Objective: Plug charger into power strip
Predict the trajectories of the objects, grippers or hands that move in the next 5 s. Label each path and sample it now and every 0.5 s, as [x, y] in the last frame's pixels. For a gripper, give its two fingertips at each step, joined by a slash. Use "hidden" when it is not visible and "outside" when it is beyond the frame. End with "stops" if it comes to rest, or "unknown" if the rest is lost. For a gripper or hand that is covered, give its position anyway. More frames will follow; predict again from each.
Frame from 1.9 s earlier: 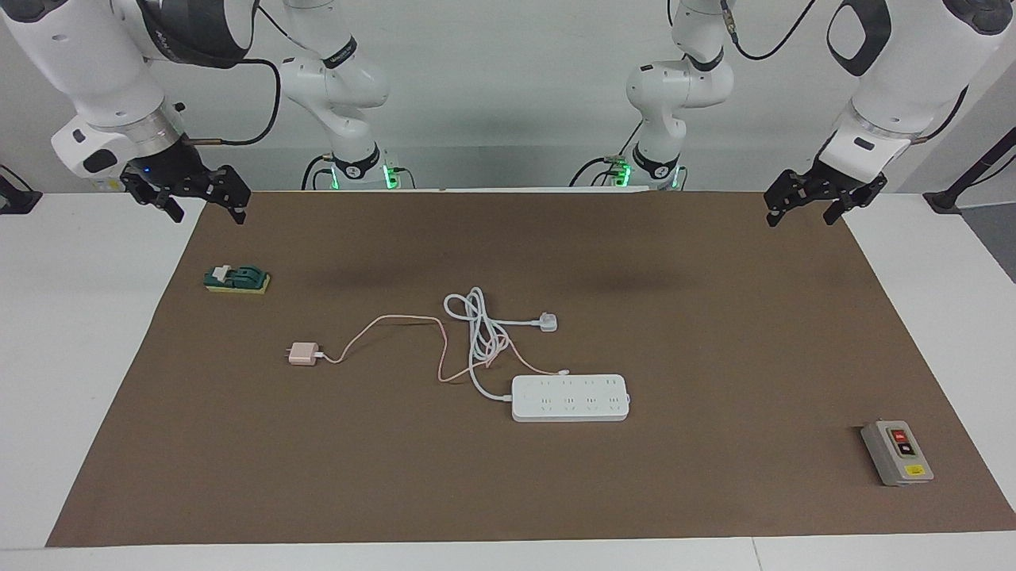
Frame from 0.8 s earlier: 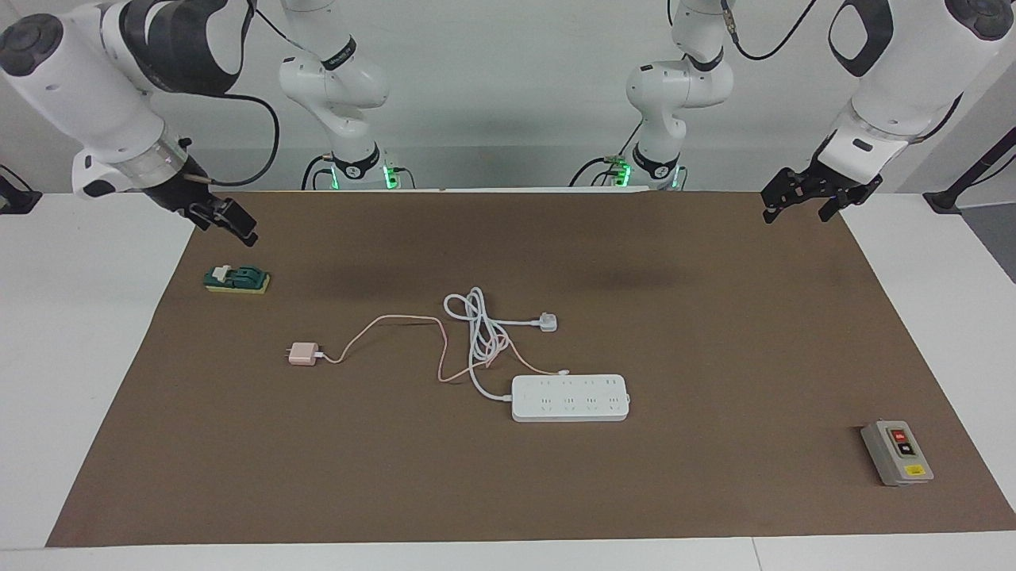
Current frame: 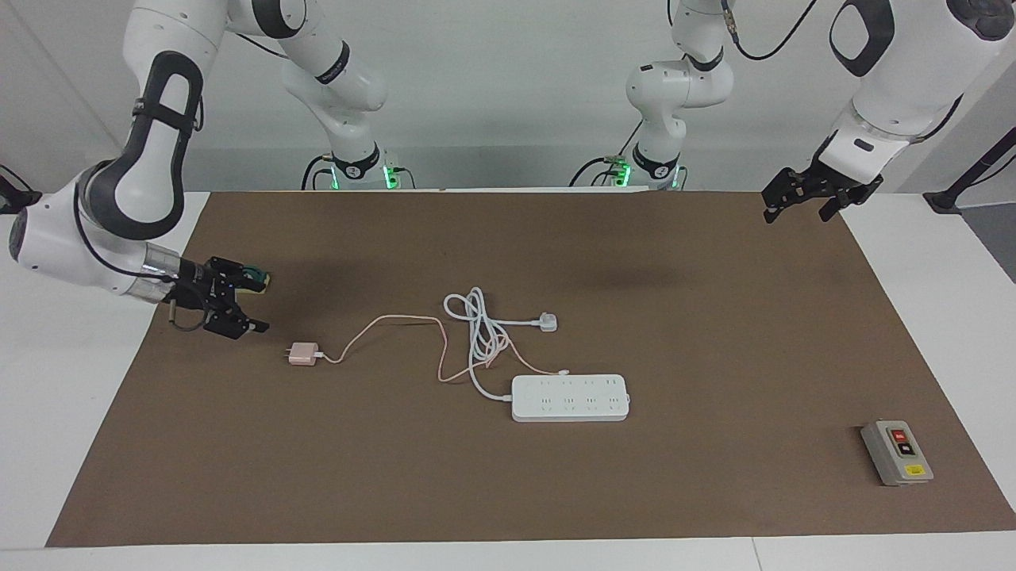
pink charger: [303, 354] [303, 354] [303, 354] [303, 354] [303, 354] [303, 354] [308, 353] [347, 344] [429, 320] [503, 299] [540, 290]
robot's left gripper: [771, 218]/[822, 216] [771, 218]/[822, 216] [739, 229]/[785, 238] [680, 235]/[709, 256] [645, 225]/[663, 253] [621, 221]/[632, 253] [595, 215]/[605, 248] [589, 211]/[598, 245] [584, 200]/[584, 238] [568, 237]/[571, 269] [562, 250]/[564, 279]
robot's right gripper: [262, 289]/[266, 325] [283, 307]/[285, 346] [287, 320]/[286, 360] [293, 329]/[291, 368] [297, 333]/[293, 372] [302, 335]/[299, 373] [307, 345]/[306, 364] [335, 342]/[335, 363] [418, 311]/[419, 334] [513, 289]/[516, 312] [534, 281]/[537, 304]

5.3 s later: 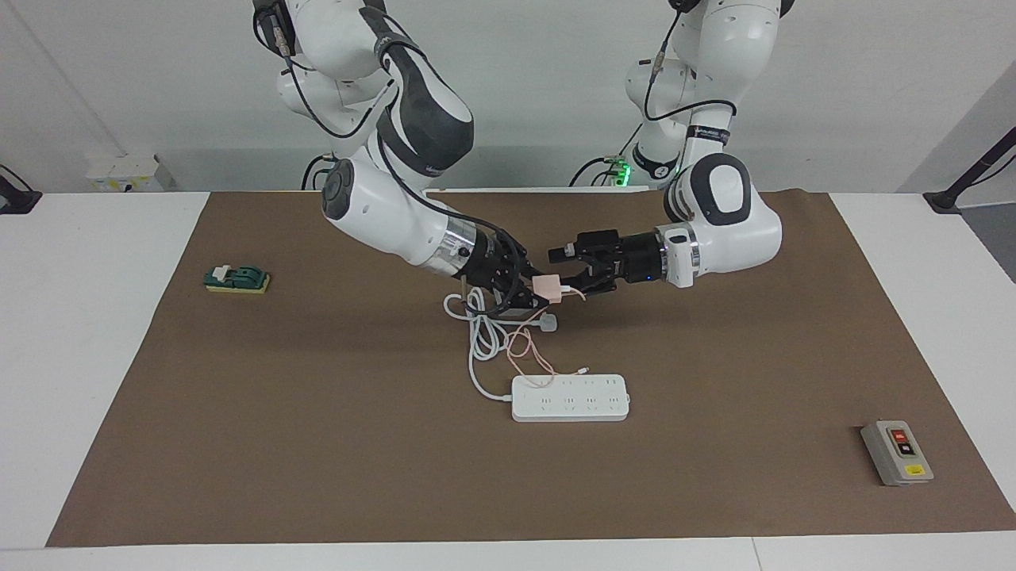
pink charger: [546, 289] [546, 289] [546, 289] [546, 289] [547, 289] [547, 290] [548, 290] [553, 290] [582, 287] [606, 284] [581, 293]
robot's left gripper: [554, 257]/[556, 285] [555, 273]/[558, 300] [552, 267]/[546, 292] [558, 273]/[552, 298] [554, 277]/[549, 298] [547, 271]/[543, 291] [542, 282]/[542, 285] [544, 282]/[544, 283] [575, 282]/[575, 283] [615, 281]/[615, 281] [580, 294]/[581, 295]
robot's right gripper: [540, 280]/[544, 303] [541, 280]/[544, 303] [541, 280]/[544, 303] [541, 280]/[544, 303] [541, 280]/[544, 303] [541, 280]/[544, 303] [542, 279]/[545, 302] [541, 274]/[544, 306] [496, 285]/[494, 334] [354, 282]/[360, 324] [266, 275]/[306, 290]

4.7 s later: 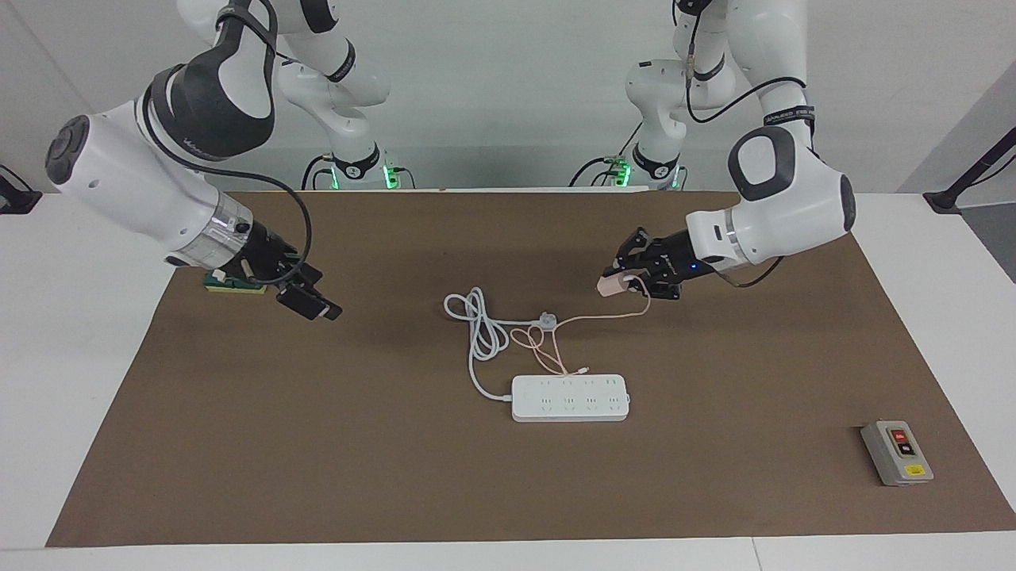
pink charger: [611, 284] [567, 298] [579, 320] [591, 343] [598, 354] [602, 358] [607, 364] [608, 368] [610, 371] stops
robot's left gripper: [610, 280]/[611, 281] [568, 301]/[569, 301] [596, 323]/[596, 324] [607, 354]/[607, 355] [606, 362]/[606, 363] [613, 365]/[613, 366] [616, 367]/[616, 367] [618, 374]/[618, 374] stops
robot's right gripper: [318, 280]/[337, 312] [230, 272]/[279, 278] [184, 218]/[244, 214] [180, 204]/[240, 202] [178, 190]/[239, 188] stops

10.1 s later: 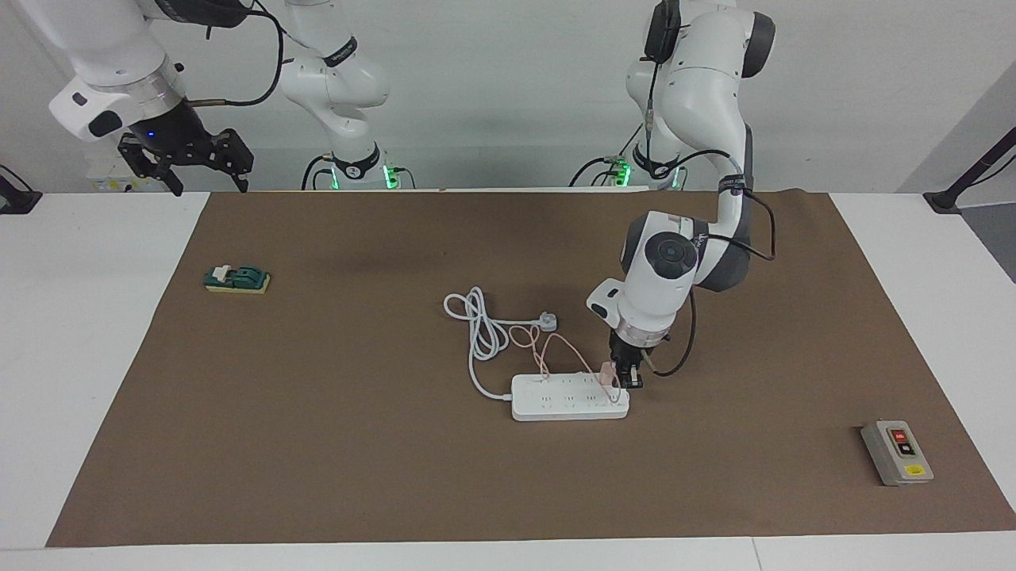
robot's left gripper: [615, 377]/[615, 378] [613, 378]/[613, 379] [608, 364]/[612, 383] [602, 331]/[611, 373] [627, 315]/[642, 357] [662, 243]/[690, 284] [702, 172]/[750, 194] [743, 185]/[792, 189] [771, 194]/[819, 191] [760, 212]/[808, 210] [763, 212]/[811, 209]

